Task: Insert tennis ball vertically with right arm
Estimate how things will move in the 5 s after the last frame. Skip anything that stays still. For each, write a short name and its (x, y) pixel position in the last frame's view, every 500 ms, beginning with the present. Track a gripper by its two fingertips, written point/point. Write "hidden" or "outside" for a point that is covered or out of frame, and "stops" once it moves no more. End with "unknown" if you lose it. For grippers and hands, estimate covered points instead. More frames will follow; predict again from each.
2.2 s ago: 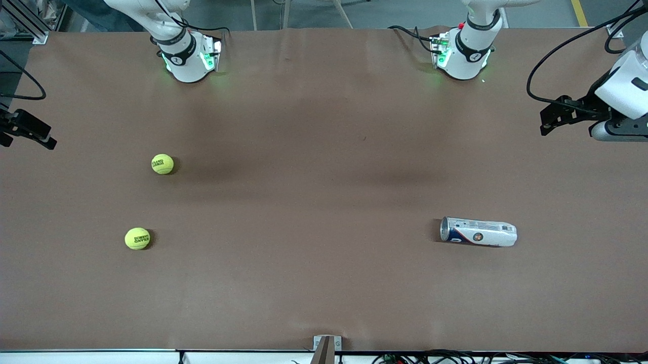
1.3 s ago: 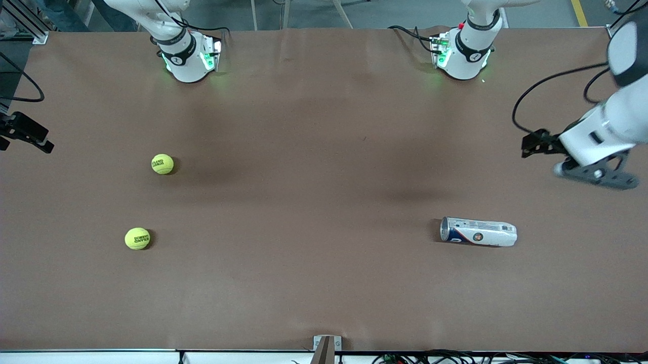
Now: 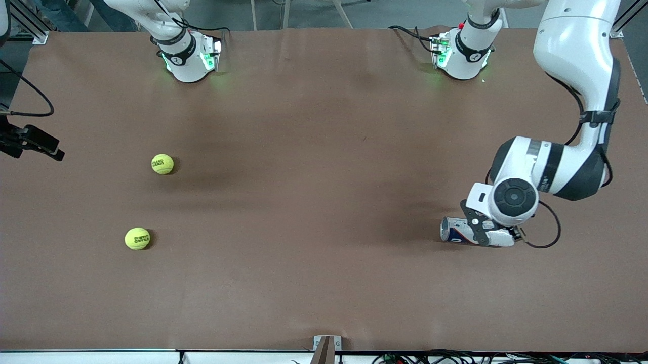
white and blue tennis ball can: (478, 232) (478, 232) (478, 232) (478, 232) (478, 232) (478, 234) (478, 233) (477, 233) (467, 234) (421, 229) (373, 224)
robot's left gripper: (497, 201)/(511, 229) (492, 212)/(500, 241) (484, 213)/(492, 241) (480, 214)/(485, 242) (479, 216)/(483, 243) (477, 218)/(481, 243) (476, 218)/(480, 241) (476, 221)/(480, 240) (466, 224)/(470, 242) (424, 215)/(430, 233) (371, 212)/(377, 231)
robot's right gripper: (23, 155)/(62, 158) (41, 157)/(76, 160) (69, 158)/(102, 160) (108, 157)/(136, 159) (132, 158)/(158, 160) (139, 161)/(164, 163) (144, 161)/(168, 163) (146, 162)/(170, 164) stops

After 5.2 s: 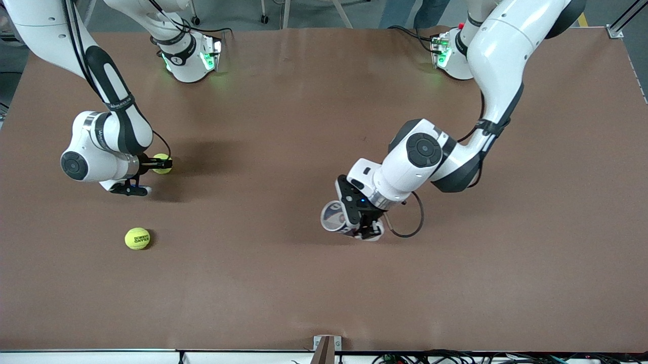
yellow tennis ball: (161, 164) (150, 171) (139, 177) (158, 184) (203, 178) (238, 183) (259, 186) (271, 184) (276, 188) (280, 195) (281, 198)
white and blue tennis ball can: (351, 221) (319, 209) (287, 197) (280, 195) stops
robot's left gripper: (351, 214)/(357, 234) (307, 211)/(313, 229) (278, 192)/(286, 210) stops
robot's right gripper: (153, 161)/(169, 162) (153, 160)/(169, 162) (126, 173)/(144, 174) (149, 184)/(163, 184) (204, 176)/(218, 172) (233, 183)/(249, 178) (253, 186)/(269, 181) (264, 182)/(280, 177) (263, 183)/(282, 177) (256, 185)/(279, 179) (177, 212)/(204, 208)

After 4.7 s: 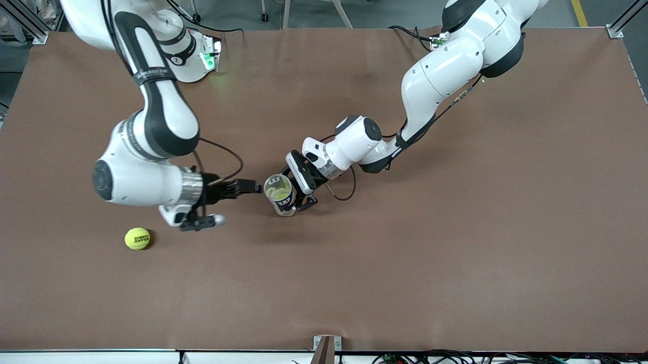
robot's right gripper: (239, 194)/(262, 188) (155, 219)/(184, 217) (132, 244)/(162, 243) (108, 245)/(137, 242) (115, 245)/(143, 242) (114, 245)/(143, 242) (114, 246)/(143, 243) (115, 244)/(144, 241) (117, 242)/(145, 239) stops

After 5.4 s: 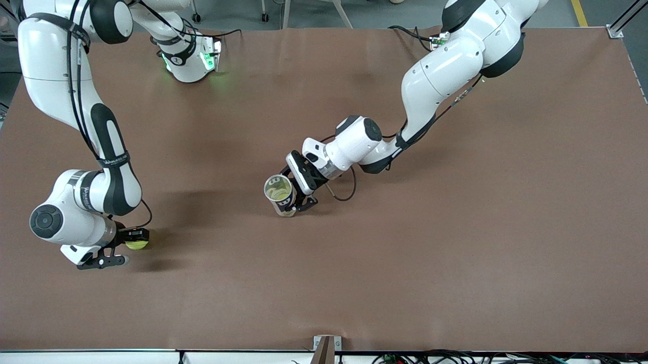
yellow tennis ball: (136, 239) (163, 232) (190, 226) (224, 209) (259, 192) (272, 185) (274, 183) (278, 188) (279, 191) stops
robot's right gripper: (126, 240)/(145, 238) (137, 246)/(156, 243) (184, 226)/(200, 223) (236, 197)/(253, 195) (259, 189)/(277, 187) (263, 186)/(281, 184) (265, 184)/(283, 182) (259, 188)/(284, 186) (253, 191)/(279, 188) (161, 202)/(190, 204) (87, 197)/(119, 201)

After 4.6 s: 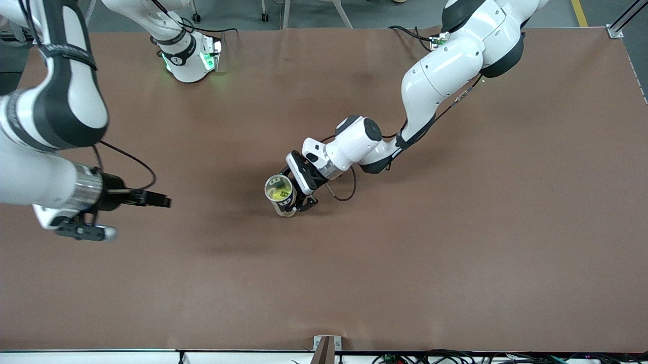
robot's left gripper: (277, 190)/(287, 210) (281, 188)/(293, 211) (300, 193)/(313, 217) (336, 198)/(353, 220) (390, 216)/(417, 232) (460, 213)/(496, 220) (526, 164)/(571, 164) (541, 126)/(588, 125) (523, 120)/(567, 121) (526, 119)/(571, 119) (534, 120)/(578, 120)
robot's right gripper: (142, 200)/(171, 203) (74, 198)/(106, 201) (64, 198)/(98, 200) (64, 198)/(98, 200) (63, 197)/(96, 200) (52, 197)/(86, 200) outside/(16, 171) outside/(23, 175) (2, 175)/(46, 179) outside/(39, 167) outside/(40, 164)

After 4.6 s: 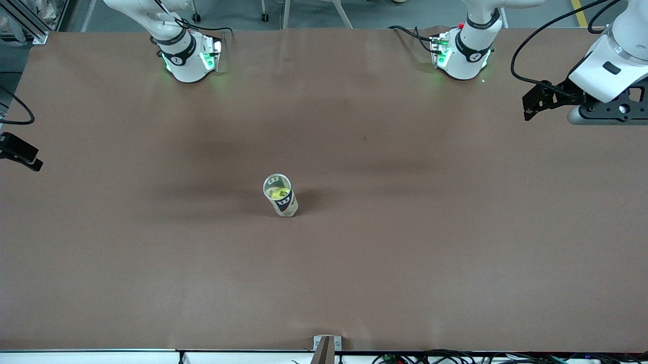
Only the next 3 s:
robot's left gripper: (526, 119)/(571, 119) (536, 121)/(580, 120) (542, 128)/(587, 126) stops
robot's right gripper: outside/(39, 167) outside/(40, 162) (8, 155)/(50, 159) stops

